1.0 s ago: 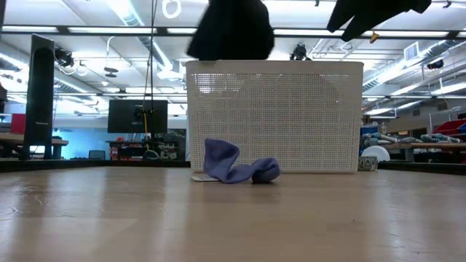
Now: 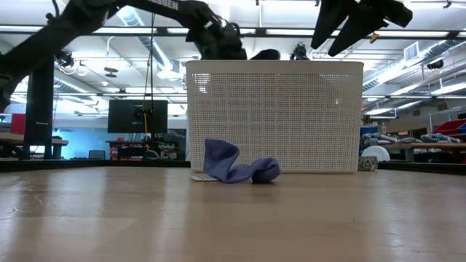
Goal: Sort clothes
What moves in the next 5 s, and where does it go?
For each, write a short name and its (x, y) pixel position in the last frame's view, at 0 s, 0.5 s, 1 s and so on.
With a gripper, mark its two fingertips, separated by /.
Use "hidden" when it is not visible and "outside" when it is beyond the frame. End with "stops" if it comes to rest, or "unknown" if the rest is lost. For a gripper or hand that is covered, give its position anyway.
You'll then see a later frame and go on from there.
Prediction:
purple sock: (237, 164) (237, 164) (237, 164) (237, 164) (237, 164) (237, 164) (237, 156) (235, 117) (233, 79) (232, 48) hidden
left gripper: (228, 90)/(235, 92) (213, 84)/(237, 87) (192, 56)/(220, 60) (152, 29)/(184, 30) (134, 16)/(150, 26) (126, 11)/(127, 29) (131, 16)/(134, 35) (133, 17)/(137, 34) (135, 18)/(140, 33) (136, 20)/(142, 33) (135, 23)/(141, 35)
right gripper: (313, 48)/(331, 55) (313, 48)/(331, 55) (312, 47)/(330, 55) (317, 42)/(334, 51) (310, 32)/(324, 45) (297, 37)/(308, 53) (275, 91)/(284, 102) (262, 71)/(270, 79) (250, 52)/(256, 56) (242, 42)/(247, 43) (252, 72)/(258, 74)

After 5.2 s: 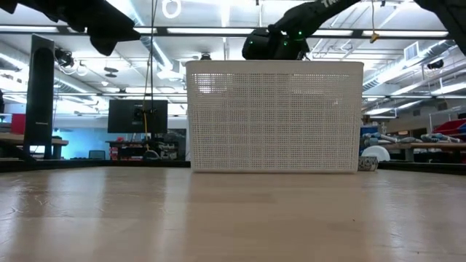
left gripper: (135, 24)/(141, 36) (126, 50)/(131, 60) (111, 44)/(119, 56) (113, 50)/(121, 61) (116, 55)/(124, 66) stops
right gripper: (256, 84)/(263, 87) (253, 23)/(267, 33) outside outside (350, 41)/(342, 62) (373, 57)/(361, 76) (378, 74)/(366, 86) (371, 84)/(360, 93) (370, 89)/(359, 97) stops

